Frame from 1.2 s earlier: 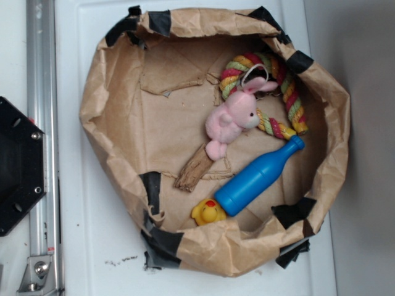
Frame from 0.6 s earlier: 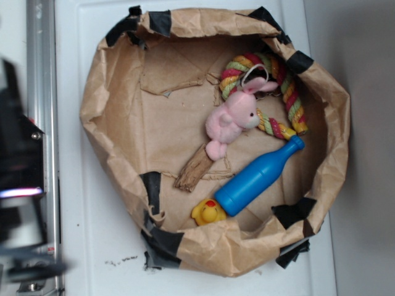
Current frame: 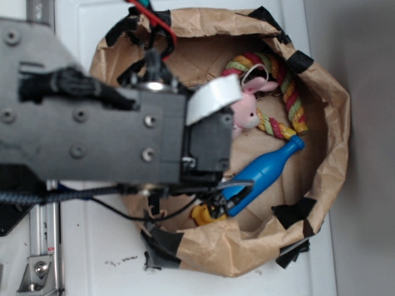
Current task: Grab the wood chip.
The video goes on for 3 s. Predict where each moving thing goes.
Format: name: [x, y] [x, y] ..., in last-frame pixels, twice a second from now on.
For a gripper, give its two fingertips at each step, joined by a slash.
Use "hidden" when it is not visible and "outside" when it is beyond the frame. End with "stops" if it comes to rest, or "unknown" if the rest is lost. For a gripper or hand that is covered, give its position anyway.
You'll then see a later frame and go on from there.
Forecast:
blue plastic bottle: [257, 177] [259, 178] [265, 183] [264, 185] [259, 186] stops
black robot gripper: [147, 104]/[206, 192] [150, 109]/[205, 192] [167, 123]/[213, 188] [178, 139]/[209, 182] [185, 157]/[196, 174] [175, 155]/[188, 173] [214, 181]/[226, 202]

